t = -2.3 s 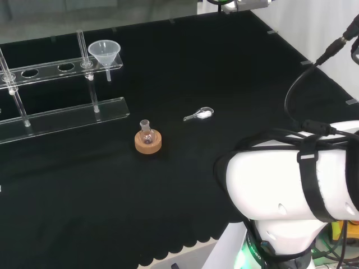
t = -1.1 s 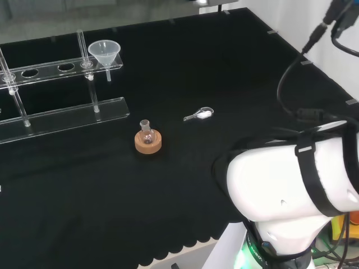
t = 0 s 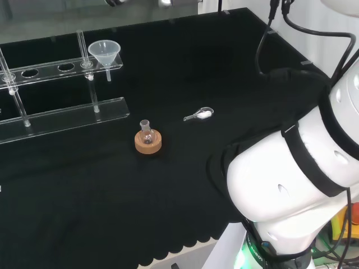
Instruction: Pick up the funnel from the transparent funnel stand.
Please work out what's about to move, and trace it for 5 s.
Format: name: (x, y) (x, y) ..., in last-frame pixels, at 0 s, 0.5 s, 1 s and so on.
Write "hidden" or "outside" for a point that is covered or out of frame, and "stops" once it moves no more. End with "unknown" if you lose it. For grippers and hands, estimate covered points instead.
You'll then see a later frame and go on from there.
robot's hand: outside outside outside (90, 3) (89, 13) (83, 19) (80, 24) (82, 31) (83, 37) (84, 40) (83, 43)

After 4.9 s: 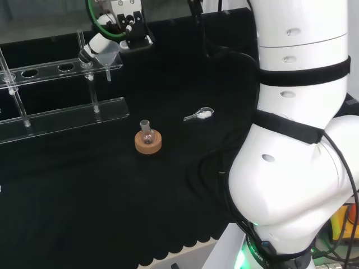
translucent plastic funnel: (105, 55) (105, 55) (105, 55) (105, 55) (109, 55) (116, 55) (123, 55) (123, 54) stops
transparent funnel stand: (58, 94) (58, 94) (58, 94) (58, 94) (60, 92) (63, 89) (66, 86) (70, 87) stops
robot's hand: (83, 41) (86, 48) (88, 48) (89, 47) (87, 51) (83, 63) (100, 58) (100, 53) (106, 54) (106, 50) (109, 38)

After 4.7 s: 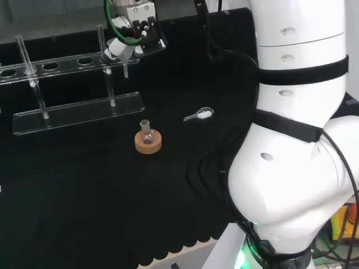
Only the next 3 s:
translucent plastic funnel: (122, 52) (122, 52) (123, 52) (122, 47) (122, 41) (121, 35) (123, 27)
robot's hand: (107, 45) (111, 39) (116, 46) (121, 51) (122, 49) (122, 41) (126, 32)

